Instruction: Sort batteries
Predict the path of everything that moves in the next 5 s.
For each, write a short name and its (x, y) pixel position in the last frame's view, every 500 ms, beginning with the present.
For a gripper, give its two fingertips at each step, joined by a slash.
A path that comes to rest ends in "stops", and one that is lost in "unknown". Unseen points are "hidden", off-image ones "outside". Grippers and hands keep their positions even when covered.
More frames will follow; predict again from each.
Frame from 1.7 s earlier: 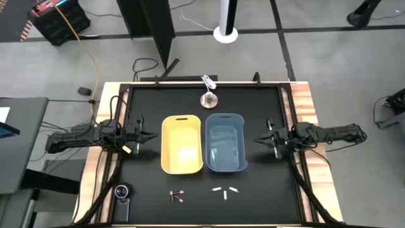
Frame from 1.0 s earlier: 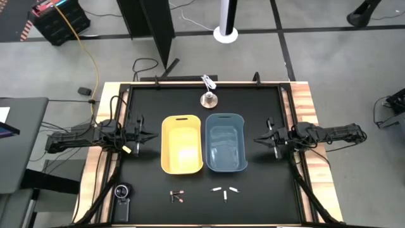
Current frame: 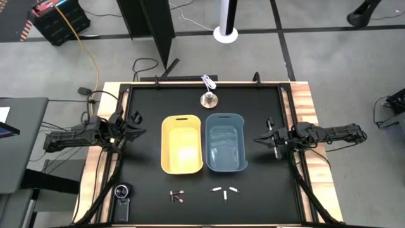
left gripper: (146, 130)/(146, 131) (155, 140)/(158, 153) (164, 151)/(169, 175) (166, 168)/(169, 187) (168, 185)/(168, 199) (170, 192)/(169, 203) (172, 192)/(170, 202) stops
right gripper: (253, 139)/(253, 141) (266, 131)/(266, 133) (279, 123)/(279, 125) (269, 125)/(269, 127) (260, 128)/(260, 129) (252, 132)/(252, 134) (245, 144)/(246, 148) (240, 153)/(242, 159) stops

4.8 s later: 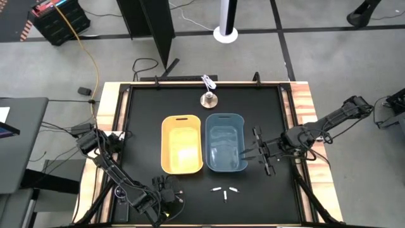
black and copper battery: hidden hidden hidden hidden hidden hidden hidden (165, 197) hidden (186, 165) (189, 165)
black and copper battery: (178, 193) (178, 193) (178, 193) (178, 193) (178, 192) (178, 192) (178, 191) (178, 190) (178, 187) (177, 184) (177, 184)
left gripper: (172, 191)/(172, 201) (172, 191)/(172, 201) (172, 192)/(173, 200) (172, 192)/(173, 200) (172, 193)/(173, 199) (171, 195)/(173, 198) (167, 195)/(168, 199) (166, 189)/(167, 193) (176, 161)/(178, 165) (178, 165)/(177, 177) (173, 183)/(175, 194)

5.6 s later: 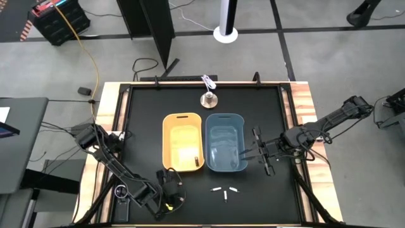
black and copper battery: (177, 184) (177, 184) (177, 184) (178, 185) (179, 186) (181, 189) (183, 192) (184, 175) (184, 152) (185, 150) (187, 149)
left gripper: (175, 181)/(178, 192) (175, 179)/(177, 190) (175, 180)/(177, 189) (176, 183)/(178, 188) (178, 184)/(179, 188) (180, 187)/(180, 191) (182, 191)/(182, 194) (183, 173)/(183, 177) (183, 150)/(184, 154) (181, 164)/(182, 170) (179, 177)/(179, 187)

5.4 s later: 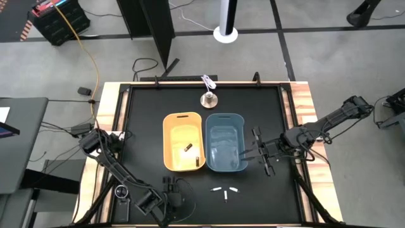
black and copper battery: (188, 148) (193, 151) (196, 155) stops
black and copper battery: (179, 197) (179, 197) (179, 197) (181, 197) (183, 198) (185, 196) (184, 192) (183, 179) (184, 151) (184, 149) (183, 142)
left gripper: (178, 188)/(177, 200) (179, 191)/(178, 201) (179, 193)/(178, 201) (180, 195)/(180, 199) (183, 196)/(183, 200) (185, 194)/(184, 198) (185, 190)/(183, 194) (183, 177)/(183, 181) (185, 149)/(185, 153) (185, 146)/(186, 151) (187, 151)/(189, 160)
right gripper: (239, 153)/(241, 160) (239, 153)/(241, 160) (239, 153)/(241, 160) (239, 153)/(241, 160) (239, 153)/(241, 160) (239, 153)/(241, 160) (239, 153)/(241, 160) (239, 153)/(241, 160) (239, 153)/(241, 160) (239, 153)/(241, 160) (239, 161)/(241, 168)

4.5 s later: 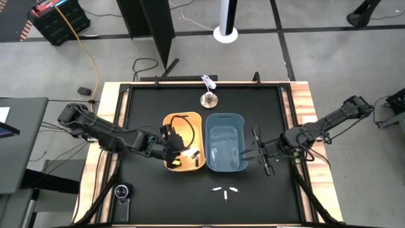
black and copper battery: (184, 149) (183, 142) (180, 134) (180, 133) stops
white battery: (234, 189) (234, 189) (234, 189) (234, 189) (234, 189) (234, 190) (232, 193) (230, 195) (230, 194) (235, 167) (223, 154)
left gripper: (185, 146)/(186, 151) (187, 151)/(189, 160) (182, 160)/(183, 167) (180, 164)/(180, 168) (178, 167)/(178, 168) stops
right gripper: (239, 153)/(241, 160) (239, 161)/(241, 168) (240, 181)/(244, 191) (236, 182)/(237, 193) (232, 184)/(230, 195) (232, 186)/(230, 196) (232, 189)/(230, 196) (231, 193)/(230, 196) (230, 193)/(229, 196) (236, 165)/(235, 169) (225, 152)/(223, 156)

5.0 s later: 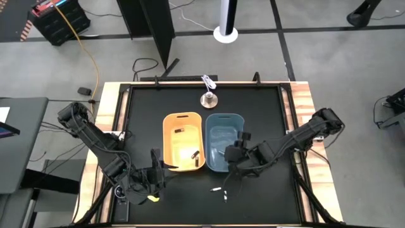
right gripper: (225, 152)/(223, 156) (225, 164)/(223, 171) (226, 176)/(223, 185) (227, 187)/(223, 199) (225, 188)/(223, 198) (225, 188)/(223, 198) (225, 188)/(223, 198) (225, 189)/(223, 199) (226, 191)/(224, 199) stops

